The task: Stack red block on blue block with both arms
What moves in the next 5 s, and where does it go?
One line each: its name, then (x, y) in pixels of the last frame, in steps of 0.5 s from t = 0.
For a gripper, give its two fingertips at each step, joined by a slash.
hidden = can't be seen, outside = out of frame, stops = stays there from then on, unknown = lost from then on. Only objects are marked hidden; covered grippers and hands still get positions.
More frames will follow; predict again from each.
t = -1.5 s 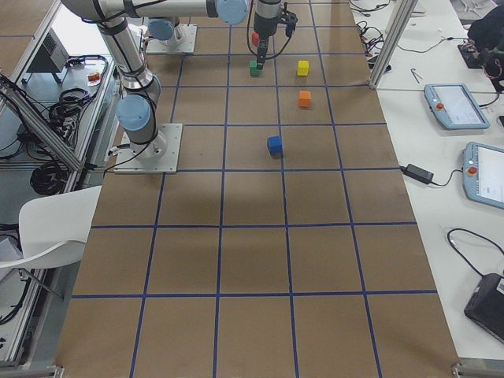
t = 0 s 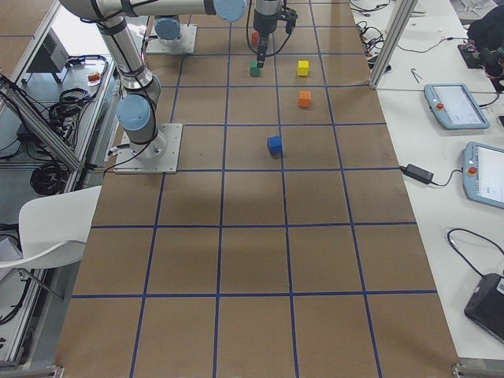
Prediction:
red block: (257, 39) (258, 37) (259, 36) (261, 35) (270, 49) (277, 63) (277, 76) (278, 79) stops
robot's left gripper: (262, 13)/(264, 23) (260, 27)/(263, 36) (255, 33)/(259, 41) (259, 31)/(262, 37) (273, 37)/(273, 43) (276, 60)/(274, 67) (277, 72)/(276, 79) (280, 66)/(279, 77) (283, 15)/(280, 25) outside outside

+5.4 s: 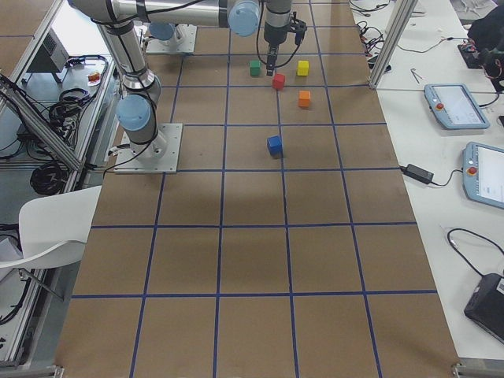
robot's right gripper: (272, 60)/(270, 76) (279, 61)/(274, 75) (288, 62)/(283, 76) (286, 64)/(281, 77) (285, 67)/(280, 80) (283, 69)/(278, 83) (281, 74)/(276, 87) (279, 75)/(275, 88) (277, 76)/(275, 84) (284, 68)/(282, 76) (289, 75)/(287, 85)

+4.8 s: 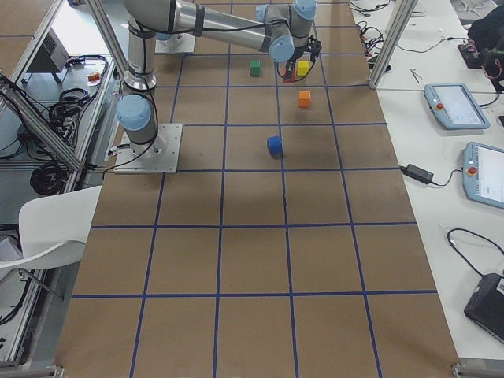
red block: (289, 76) (286, 98) (283, 119) (281, 127) (280, 132) (278, 136) stops
robot's right gripper: (288, 71)/(286, 80) (287, 92)/(287, 102) (281, 115)/(282, 125) (280, 126)/(282, 136) (276, 130)/(279, 140) (275, 133)/(277, 143) (276, 132)/(278, 142) (276, 132)/(278, 142) (275, 132)/(277, 142) (273, 133)/(275, 143) (275, 127)/(278, 144)

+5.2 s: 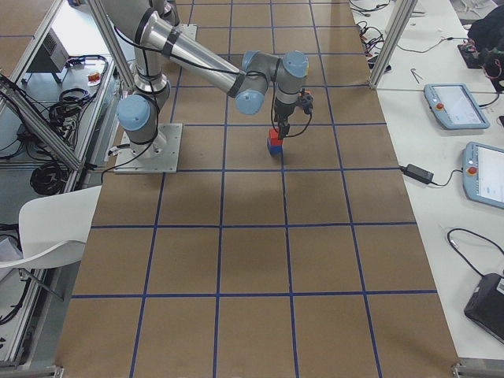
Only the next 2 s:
robot's right gripper: (276, 123)/(280, 139) (277, 108)/(280, 125) (278, 83)/(279, 100) (277, 65)/(275, 81) (274, 63)/(272, 78)

